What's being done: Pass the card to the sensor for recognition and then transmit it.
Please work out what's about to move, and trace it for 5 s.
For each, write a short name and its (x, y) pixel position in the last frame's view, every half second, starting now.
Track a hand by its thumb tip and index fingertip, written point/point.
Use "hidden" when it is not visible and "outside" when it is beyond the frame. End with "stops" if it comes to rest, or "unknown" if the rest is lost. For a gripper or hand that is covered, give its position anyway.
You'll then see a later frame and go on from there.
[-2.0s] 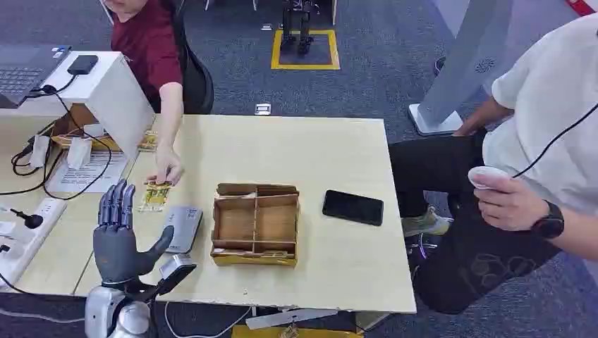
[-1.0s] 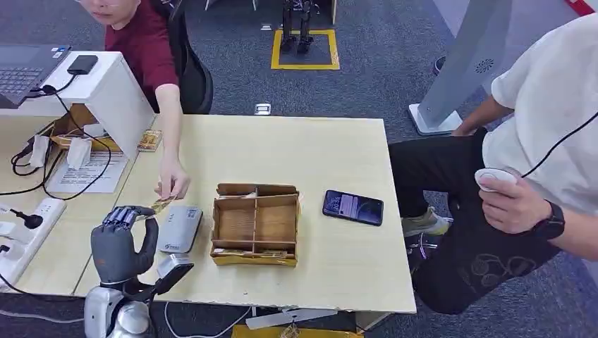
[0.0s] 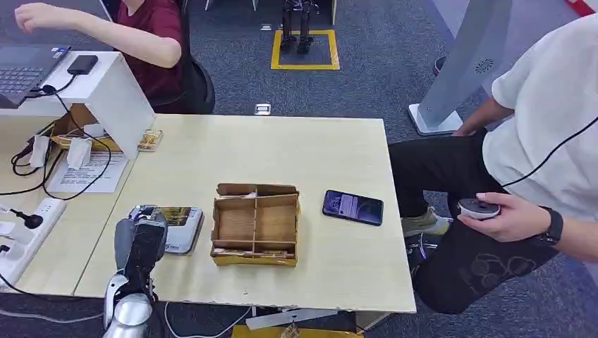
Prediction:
yellow printed card: (171, 216) (168, 218) (171, 227) (167, 220) (163, 214) (149, 201) (138, 171) (125, 154) (111, 148) (119, 118) (127, 89)
white handheld controller: (478, 208) (464, 225) (454, 233) (470, 224) (486, 214) (475, 198) (434, 169) (418, 169) (427, 170) (492, 159) (557, 148)
five-fingered robot hand: (159, 220)/(157, 211) (157, 222)/(155, 214) (159, 226)/(154, 217) (155, 222)/(149, 215) (152, 217)/(144, 214) (136, 207)/(127, 204) (119, 174)/(117, 170) (109, 157)/(106, 151) (98, 150)/(94, 143) (135, 185)/(108, 153) (171, 220)/(122, 163)
human hand (person in red shirt) on the left: (22, 25)/(16, 19) (2, 55)/(0, 50) (0, 51)/(0, 45) (0, 55)/(0, 48) (0, 58)/(0, 50) (0, 60)/(0, 51) (0, 61)/(0, 52) (99, 64)/(88, 58) (128, 143)/(124, 150) (133, 118)/(130, 124) (138, 92)/(136, 98)
human hand (person in white shirt) on the right: (477, 196)/(459, 217) (462, 213)/(447, 234) (450, 222)/(436, 244) (470, 214)/(450, 230) (490, 205)/(463, 216) (471, 186)/(452, 201) (435, 160)/(414, 170) (421, 159)/(398, 171) (429, 158)/(406, 171) (494, 148)/(471, 155) (559, 138)/(536, 138)

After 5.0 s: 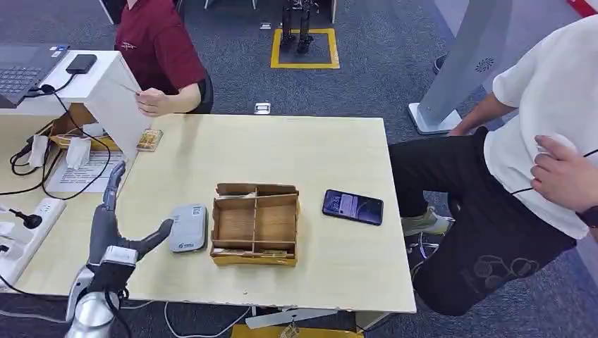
yellow printed card: (127, 89) (146, 125) (148, 136) (146, 138) (148, 138) (149, 137) (149, 137) (149, 137) (149, 137) (148, 138) hidden
yellow printed card: (233, 251) (233, 251) hidden hidden (233, 251) (233, 251) (233, 251) (229, 249) (194, 203) (153, 151) (136, 130)
white handheld controller: (557, 148) (523, 152) (496, 156) (488, 161) (486, 165) (487, 167) (487, 167) (505, 142) (532, 126) (497, 138) (469, 157)
five-fingered robot hand: (171, 220)/(122, 163) (203, 260)/(178, 204) (245, 290)/(251, 246) (245, 282)/(257, 241) (241, 271)/(247, 228) (236, 263)/(237, 218) (234, 255)/(239, 232) (232, 249)/(235, 242) (190, 201)/(195, 192) (146, 145)/(150, 136) (128, 123)/(131, 115)
human hand (person in red shirt) on the left: (138, 92)/(136, 98) (149, 126)/(145, 134) (149, 137)/(146, 148) (141, 142)/(146, 154) (145, 105)/(154, 119) (30, 8)/(22, 2) (0, 50)/(0, 43) (0, 49)/(0, 43) (0, 48)/(0, 41) (7, 22)/(1, 16) (54, 42)/(48, 42)
human hand (person in white shirt) on the right: (559, 138)/(536, 138) (529, 147)/(507, 144) (504, 149)/(482, 148) (492, 156)/(470, 157) (490, 162)/(467, 164) (491, 166)/(469, 170) (492, 166)/(470, 170) (516, 140)/(492, 142) (541, 122)/(513, 129) (505, 134)/(475, 145) (478, 152)/(447, 165)

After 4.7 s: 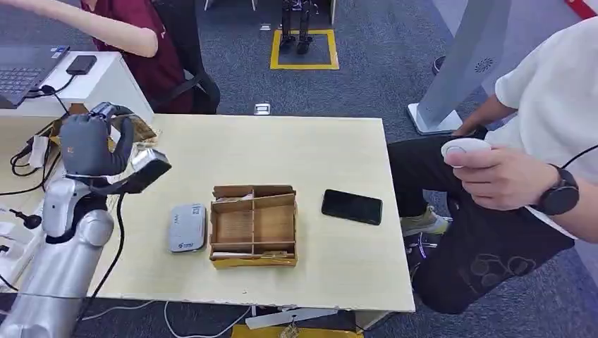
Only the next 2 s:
yellow printed card: (136, 128) (137, 131) (138, 134) (151, 134) (149, 132)
white handheld controller: (466, 150) (470, 162) (474, 174) hidden hidden
five-fingered robot hand: (127, 120)/(130, 112) (129, 124)/(132, 116) (132, 128)/(134, 120) (86, 140)/(53, 92) outside
human hand (person in red shirt) on the left: (11, 5)/(2, 0) (82, 68)/(79, 70) (152, 131)/(156, 141) (162, 123)/(169, 128) (153, 120)/(161, 125)
human hand (person in white shirt) on the right: (474, 147)/(445, 159) (480, 156)/(449, 169) (487, 166)/(453, 179) outside outside

